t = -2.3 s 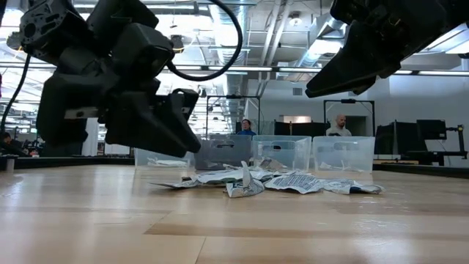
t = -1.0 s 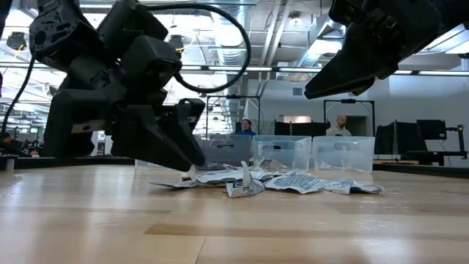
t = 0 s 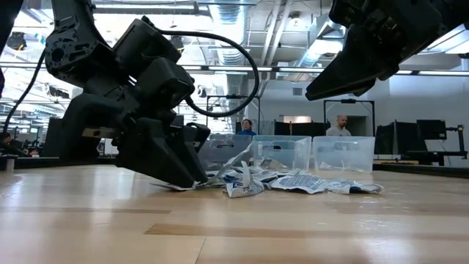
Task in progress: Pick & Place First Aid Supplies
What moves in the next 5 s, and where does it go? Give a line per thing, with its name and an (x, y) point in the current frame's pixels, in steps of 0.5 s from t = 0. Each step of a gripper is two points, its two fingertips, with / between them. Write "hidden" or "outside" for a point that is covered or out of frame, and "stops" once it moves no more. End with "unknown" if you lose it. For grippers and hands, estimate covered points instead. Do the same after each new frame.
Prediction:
beige bandage packet: (227, 165) (233, 145) (243, 95) (233, 40) (195, 83) (180, 123) (170, 162) stops
robot's left gripper: (199, 183)/(185, 185) (195, 168)/(195, 168) (226, 68)/(226, 68) (221, 22)/(221, 22) (192, 70)/(192, 69) (181, 108)/(182, 108) (183, 112)/(187, 110) (198, 103)/(199, 100) (189, 115)/(189, 111) (184, 119)/(183, 114) (180, 117)/(178, 112)
robot's right gripper: (307, 93)/(306, 97) (306, 93)/(306, 97) (306, 92)/(305, 97) (293, 101)/(294, 104) (279, 113)/(284, 115) (277, 113)/(282, 113) (280, 114)/(284, 114) (276, 114)/(280, 114) (269, 114)/(269, 112) (259, 147)/(255, 143) (254, 145)/(250, 142)

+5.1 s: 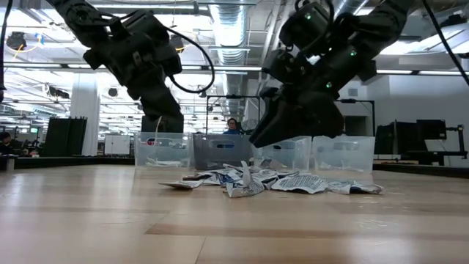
white bandage packet: (245, 172) (244, 172) (242, 172) (238, 168) (233, 155) (224, 88) hidden hidden hidden hidden hidden
white and blue printed packet: (211, 177) (205, 176) (199, 176) (194, 176) stops
robot's left gripper: (179, 116)/(177, 110) (173, 111)/(170, 104) (177, 108)/(173, 101) (177, 109)/(174, 102) (177, 108)/(174, 100) (186, 66)/(183, 60) (190, 9)/outside outside outside outside outside
robot's right gripper: (255, 145)/(251, 141) (265, 155)/(260, 149) (260, 175)/(256, 169) (245, 176)/(245, 175) (233, 150)/(232, 150) (223, 77)/(223, 77) outside outside outside outside outside

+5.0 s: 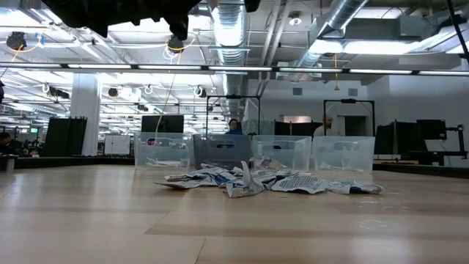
white bandage packet: hidden hidden hidden hidden hidden hidden (185, 88) (171, 121) (170, 141) (169, 161) (169, 161)
robot's left gripper: outside (213, 20)/(208, 9) outside outside outside (211, 8)/(211, 8) (185, 84)/(186, 84) (179, 119)/(180, 119) (178, 119)/(183, 117) (195, 84)/(196, 78) (195, 48)/(192, 37)
robot's right gripper: outside outside outside outside outside (237, 36)/(237, 45) (248, 80)/(250, 84) (244, 117)/(245, 117) (246, 119)/(246, 119) (233, 108)/(233, 110) (229, 123)/(229, 124)

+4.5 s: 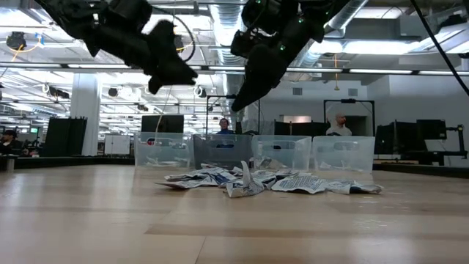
white bandage packet: (234, 174) (234, 174) (234, 174) (234, 174) (231, 150) (226, 111) (221, 72) (236, 149) (238, 159) (235, 145) (224, 92)
white and blue printed packet: (193, 176) (193, 176) (192, 176) (191, 176) (186, 176) (178, 177) (171, 177) stops
robot's left gripper: (195, 84)/(196, 78) (195, 48)/(192, 37) (189, 36)/(185, 23) (189, 36)/(185, 23) (189, 36)/(185, 23) (189, 37)/(185, 24) (189, 46)/(185, 34) (187, 46)/(183, 33) stops
robot's right gripper: (233, 108)/(233, 110) (229, 123)/(229, 124) (240, 161)/(239, 160) (247, 178)/(246, 176) (249, 175)/(250, 175) (233, 129)/(233, 129) (232, 62)/(232, 62) (247, 139)/(247, 139) (250, 166)/(250, 166) (246, 164)/(246, 165) (233, 121)/(233, 121)

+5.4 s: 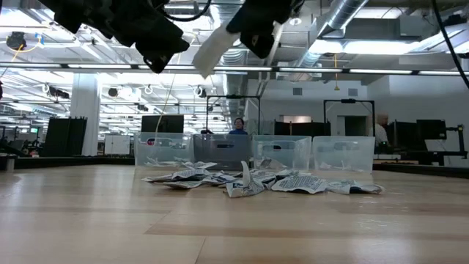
white bandage packet: (215, 50) (197, 33) (185, 21) (184, 18) (182, 21) hidden (178, 128) (178, 143) (177, 158) stops
robot's left gripper: (186, 44)/(180, 33) (194, 29)/(187, 21) (194, 29)/(187, 21) (190, 26)/(190, 26) (201, 48)/(201, 48) (188, 95)/(188, 95) (179, 136)/(179, 136) (181, 133)/(185, 131) (196, 84)/(197, 81) (186, 67)/(186, 63) (175, 44)/(173, 39)
robot's right gripper: (230, 31)/(230, 31) (221, 10)/(221, 10) outside outside (226, 57)/(228, 66) (244, 87)/(246, 89) (252, 98)/(253, 98) (257, 102)/(257, 102) (258, 101)/(258, 103) (259, 98)/(260, 101) (306, 87)/(305, 89)

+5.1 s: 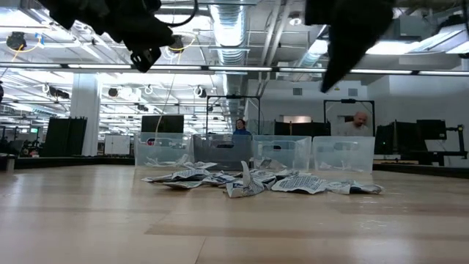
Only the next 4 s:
printed first aid sachet: (260, 175) (260, 175) (260, 175) (260, 175) (260, 175) (260, 175) (258, 175) (244, 169) (237, 143)
robot's left gripper: (173, 41)/(170, 34) (189, 35)/(187, 30) (196, 57)/(195, 51) stops
robot's right gripper: (322, 91)/(322, 92) (327, 127)/(329, 130) (266, 129)/(266, 128) (237, 146)/(236, 143) (259, 168)/(256, 165) (265, 172)/(261, 168) (263, 171)/(261, 169) (261, 165)/(261, 165) (239, 132)/(239, 132)

